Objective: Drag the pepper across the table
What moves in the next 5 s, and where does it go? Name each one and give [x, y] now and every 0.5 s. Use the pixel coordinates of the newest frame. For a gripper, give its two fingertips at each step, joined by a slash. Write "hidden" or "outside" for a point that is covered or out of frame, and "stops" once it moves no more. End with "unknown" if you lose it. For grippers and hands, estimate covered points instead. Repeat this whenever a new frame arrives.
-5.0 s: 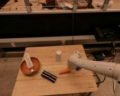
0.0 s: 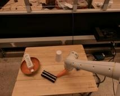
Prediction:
orange pepper: [63, 73] [63, 73] [63, 73] [63, 73] [63, 73] [63, 74] [64, 76] [64, 78] [65, 80] [67, 81] [70, 79]
robot's right gripper: [67, 70]/[65, 69] [67, 70]/[66, 69] [66, 70]/[65, 69] [67, 70]/[65, 69] [67, 70]/[66, 69] [67, 71]/[65, 69] [67, 72]/[66, 71] [68, 74]/[67, 73] [69, 76]/[67, 75] [70, 77]/[68, 75] [74, 75]/[72, 74]

